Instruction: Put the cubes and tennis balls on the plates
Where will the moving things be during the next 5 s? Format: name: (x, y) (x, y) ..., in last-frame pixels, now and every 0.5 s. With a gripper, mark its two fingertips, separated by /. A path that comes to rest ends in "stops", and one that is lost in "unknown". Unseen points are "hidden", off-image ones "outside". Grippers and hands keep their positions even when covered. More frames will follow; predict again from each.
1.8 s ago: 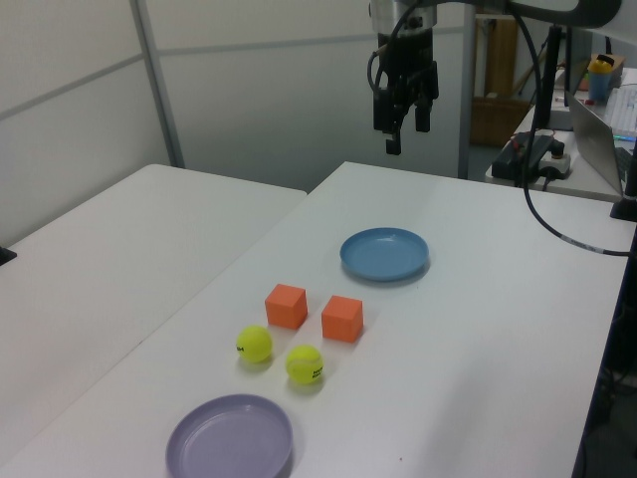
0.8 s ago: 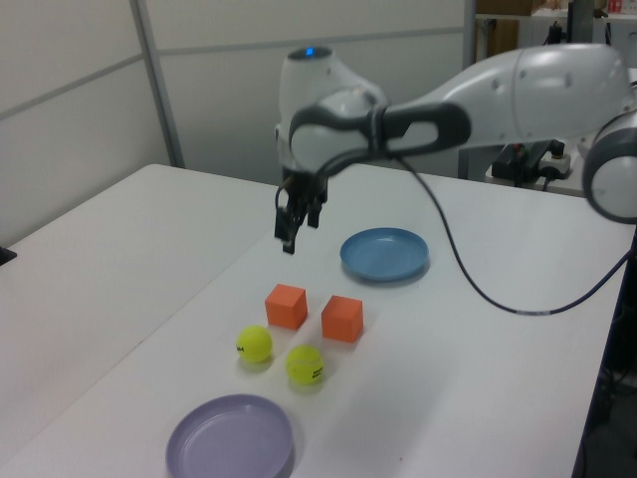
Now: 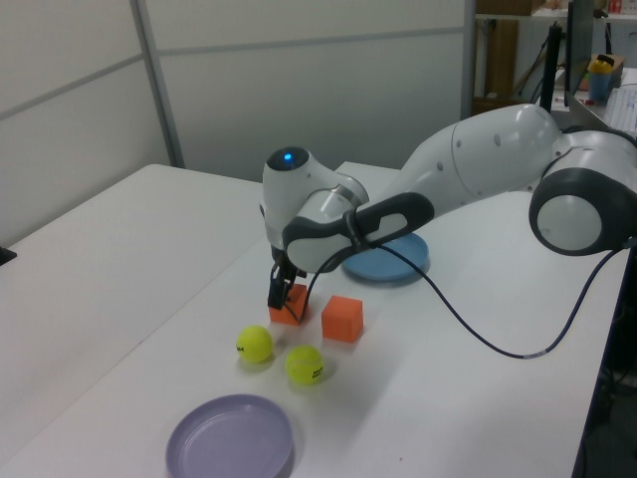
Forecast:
orange cube: (289, 305) (280, 310) (280, 307) (280, 307) (279, 310) (276, 296) (336, 231) (371, 247) stops
gripper: (308, 274)/(291, 305) (299, 282)/(282, 312) (298, 258)/(280, 288) (293, 266)/(275, 298) (298, 291)/(282, 322) (297, 284)/(286, 305) (359, 222)/(346, 240) (380, 222)/(361, 246) (379, 224)/(357, 253) (371, 278)/(356, 313) (362, 294)/(348, 329)

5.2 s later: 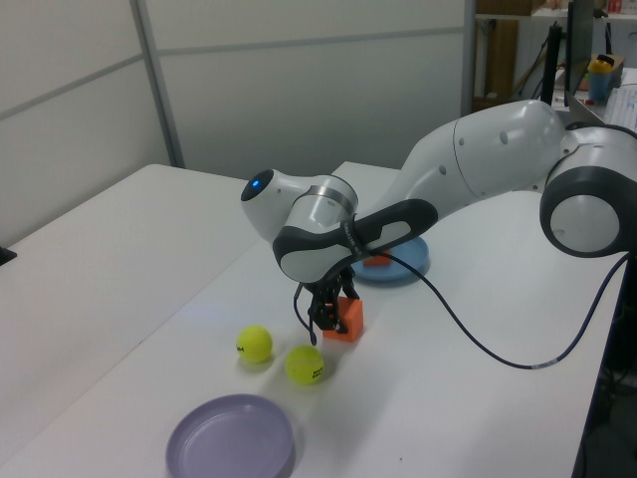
orange cube: (342, 319) (361, 278) (382, 258) (389, 255) stops
yellow tennis ball: (255, 344) (255, 344) (255, 344) (255, 344) (255, 344) (255, 344) (256, 340) (238, 335) (220, 377) (235, 420) (240, 423)
gripper: (360, 297)/(349, 328) (388, 249)/(376, 269) (405, 230)/(392, 250) (375, 223)/(355, 250) (305, 271)/(287, 302) (266, 306)/(251, 341) (269, 321)/(260, 347) (251, 317)/(241, 343) (233, 354)/(219, 386) (235, 341)/(212, 383) (297, 305)/(279, 345)

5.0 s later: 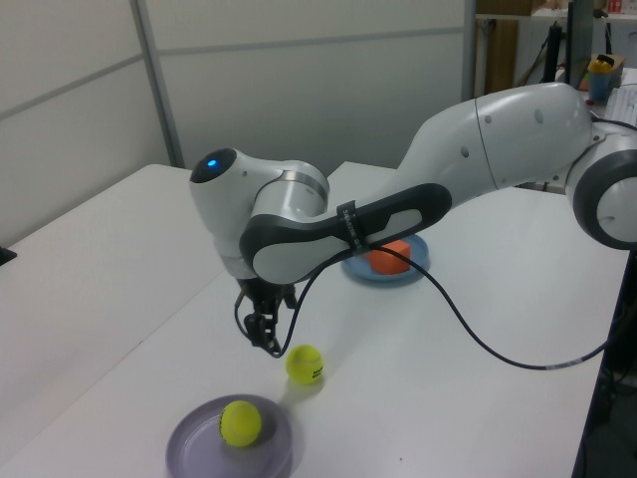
yellow tennis ball: (305, 364) (305, 364) (299, 357) (249, 353) (215, 399) (204, 424) (195, 451) (190, 460) stops
gripper: (297, 305)/(279, 345) (314, 326)/(300, 367) (325, 338)/(314, 370) (264, 338)/(253, 367) (230, 378)/(217, 411) (227, 357)/(205, 402) (260, 265)/(231, 301) (333, 185)/(309, 216) (419, 126)/(396, 153) (453, 115)/(425, 137) (460, 105)/(431, 126)

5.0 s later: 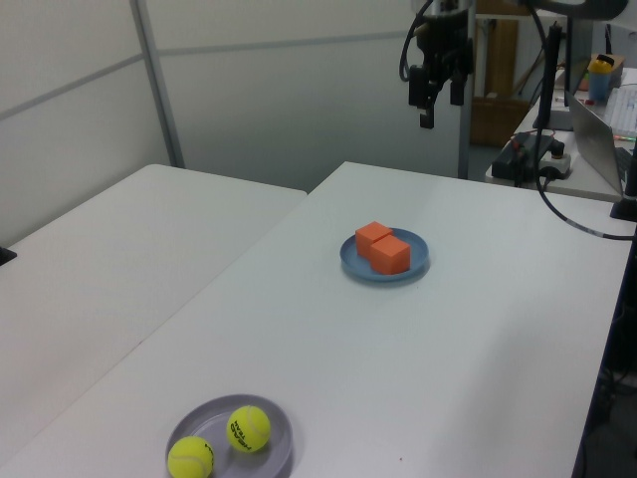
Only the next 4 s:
gripper: (460, 105)/(431, 126) (470, 91)/(439, 109) (473, 85)/(442, 103) (478, 84)/(447, 101) stops

